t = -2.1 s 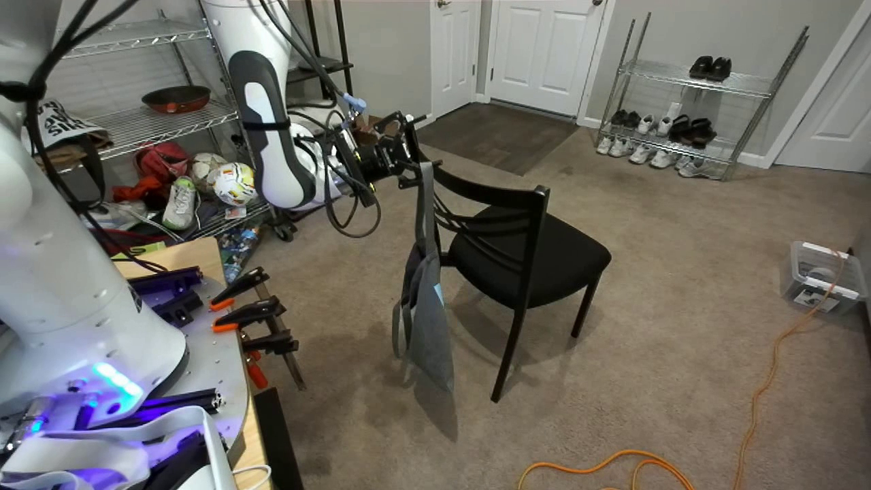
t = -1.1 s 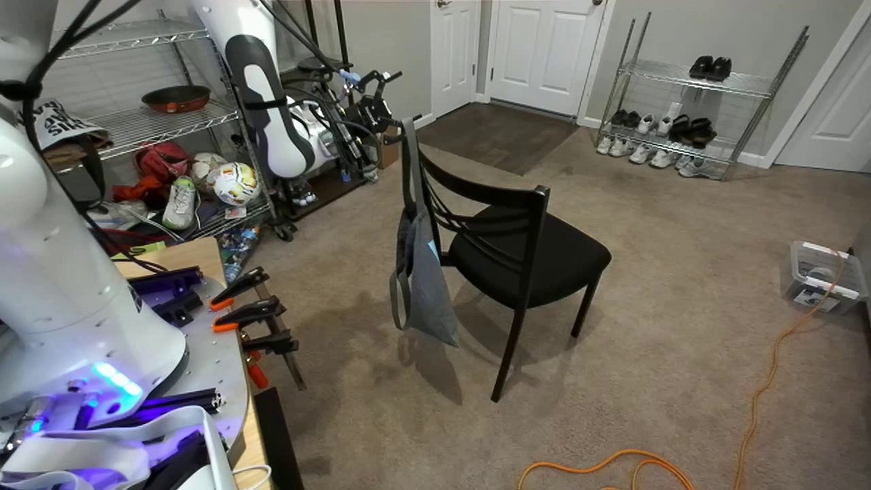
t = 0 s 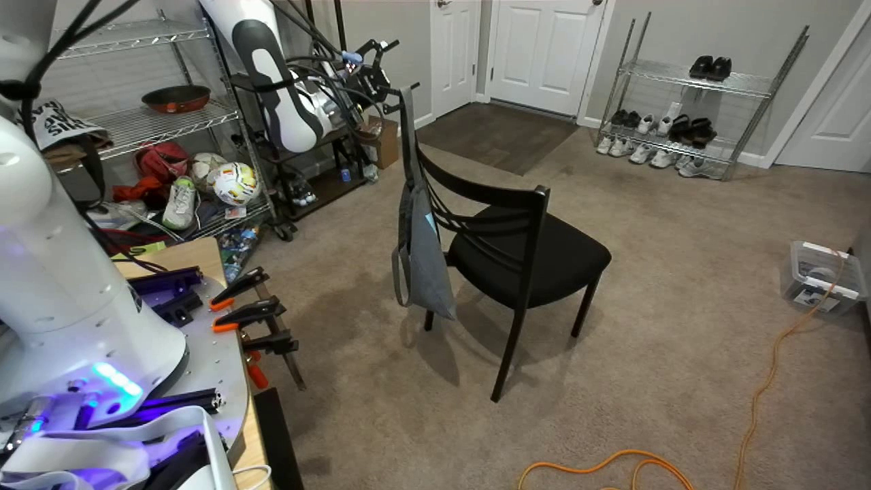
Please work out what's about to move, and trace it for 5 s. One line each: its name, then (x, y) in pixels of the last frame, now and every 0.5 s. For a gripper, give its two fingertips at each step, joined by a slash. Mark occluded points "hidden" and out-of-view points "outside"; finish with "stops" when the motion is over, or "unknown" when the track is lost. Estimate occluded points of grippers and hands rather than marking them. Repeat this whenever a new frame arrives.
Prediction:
gray tote bag: (423, 233) (409, 217) (414, 215) (416, 219) (417, 225) (418, 230) stops
gripper: (399, 42)/(418, 80) (396, 35)/(415, 71) (403, 30)/(421, 66) (450, 36)/(462, 77) (474, 59)/(480, 99) (473, 83)/(473, 122) (480, 107)/(466, 138) (474, 126)/(451, 148) (475, 140)/(445, 152) (480, 133)/(448, 142) (480, 104)/(446, 113)

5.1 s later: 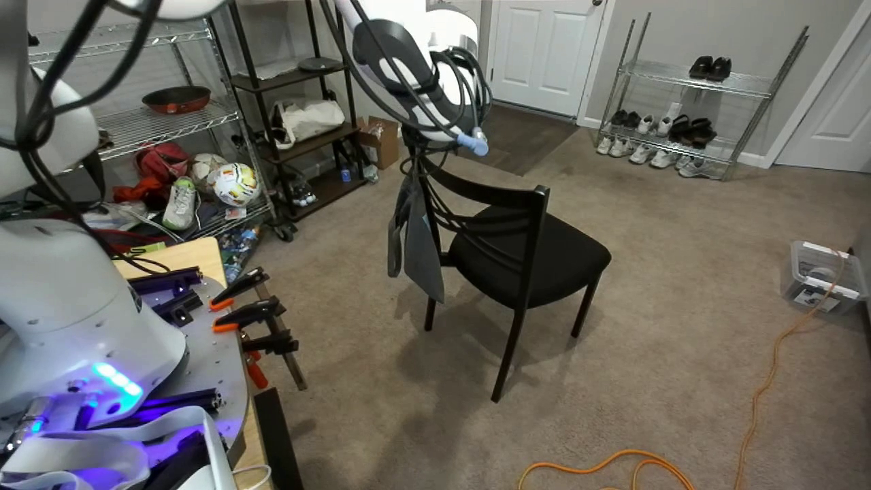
gripper: (479, 108)/(445, 116) (470, 125)/(435, 133) (464, 116)/(430, 126) (461, 121)/(426, 132) (460, 132)/(427, 142) (458, 133)/(425, 136) (460, 130)/(426, 131) (467, 137)/(431, 133) (469, 129)/(433, 125) (474, 129)/(437, 127) (476, 129)/(439, 129)

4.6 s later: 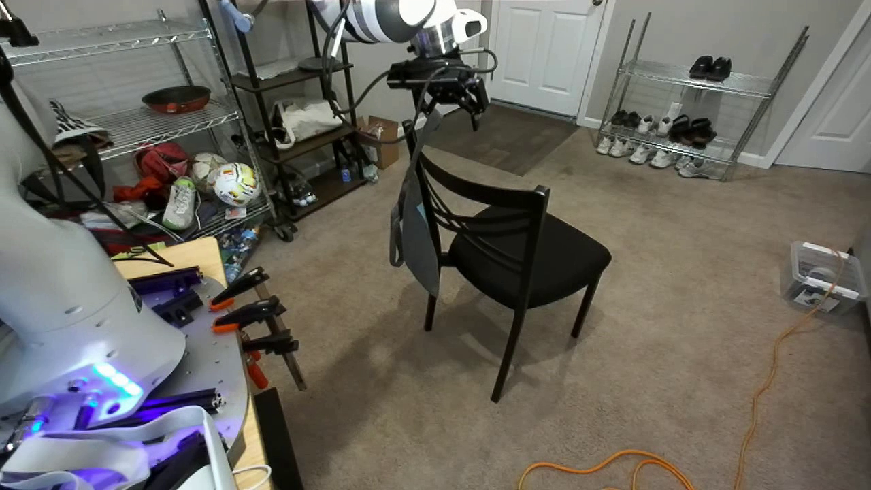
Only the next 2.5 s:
gray tote bag: (416, 219) (416, 219) (416, 219) (416, 224) (418, 234) (420, 247)
gripper: (475, 129)/(438, 128) (476, 129)/(439, 129) (476, 129)/(439, 129) (472, 131)/(436, 130) (443, 125)/(408, 116) (430, 110)/(395, 92)

